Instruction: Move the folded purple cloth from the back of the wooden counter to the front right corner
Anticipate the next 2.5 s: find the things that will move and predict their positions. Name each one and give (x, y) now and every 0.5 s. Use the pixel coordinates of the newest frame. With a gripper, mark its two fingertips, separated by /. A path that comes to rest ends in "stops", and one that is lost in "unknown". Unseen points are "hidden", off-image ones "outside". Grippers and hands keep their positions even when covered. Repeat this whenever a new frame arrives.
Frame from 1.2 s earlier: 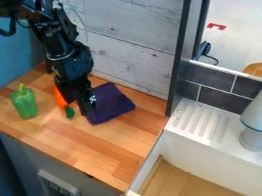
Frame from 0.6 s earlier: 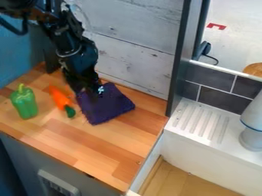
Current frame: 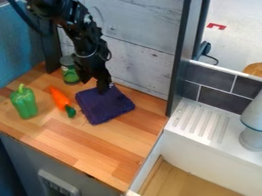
folded purple cloth: (105, 103) (105, 103) (109, 114) (118, 141) (123, 167) (123, 166)
black robot gripper: (85, 84)/(101, 95) (93, 90)/(109, 99) (97, 105)/(114, 117) (106, 130)/(124, 146) (112, 152)/(129, 172) (112, 151)/(129, 172)

